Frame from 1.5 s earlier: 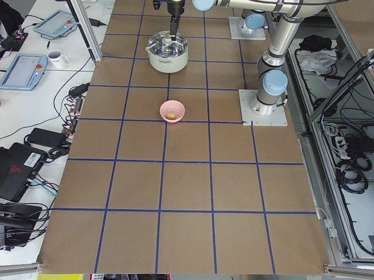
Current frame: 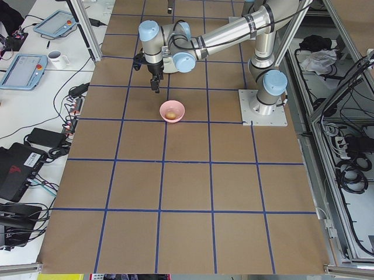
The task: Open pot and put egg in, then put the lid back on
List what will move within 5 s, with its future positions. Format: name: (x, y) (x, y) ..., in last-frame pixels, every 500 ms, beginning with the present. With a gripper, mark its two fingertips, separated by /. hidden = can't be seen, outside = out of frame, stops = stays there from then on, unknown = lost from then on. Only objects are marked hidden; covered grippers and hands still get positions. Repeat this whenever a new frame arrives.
glass pot lid: hidden hidden (167, 44) (167, 37) (167, 22) (167, 8) hidden hidden hidden hidden hidden
brown egg: (171, 116) (171, 116) (171, 116) (171, 115) (171, 115) (172, 115) (172, 114) (173, 112) (174, 111) (170, 89) (165, 66)
robot's left gripper: (158, 93)/(162, 80) (164, 109)/(167, 96) (168, 113)/(171, 101) (169, 116)/(172, 104) (171, 118)/(173, 105) (172, 119)/(174, 106) (172, 120)/(175, 108) (174, 118)/(175, 112) (174, 115)/(175, 109) (174, 94)/(175, 87) (170, 64)/(170, 58)
robot's right gripper: (169, 14)/(171, 6) (166, 31)/(169, 23) (167, 41)/(170, 33) (167, 42)/(169, 38) (166, 34)/(168, 30) (167, 4)/outside outside outside outside stops

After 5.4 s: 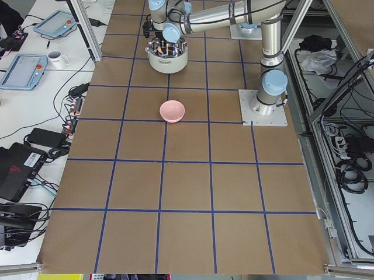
glass pot lid: hidden hidden hidden hidden hidden (165, 6) (165, 16) (165, 35) (165, 37) (165, 40) (166, 42)
robot's left gripper: (166, 53)/(166, 47) (169, 54)/(169, 48) (168, 55)/(168, 49) (170, 43)/(171, 32) (182, 38)/(182, 27) (181, 42)/(181, 30) (179, 46)/(180, 33) stops
robot's right gripper: outside outside outside outside outside outside (165, 15)/(167, 12) (165, 33)/(167, 29) (165, 38)/(167, 33) stops

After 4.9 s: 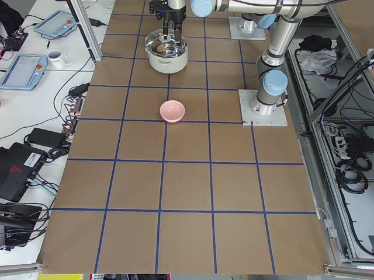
robot's right gripper: (165, 39)/(166, 35) (166, 40)/(167, 36) (167, 40)/(168, 36) (167, 40)/(168, 36) (167, 40)/(168, 36) (167, 40)/(168, 36) (167, 40)/(168, 36) (164, 38)/(168, 31) (162, 30)/(165, 23) (168, 2)/outside outside

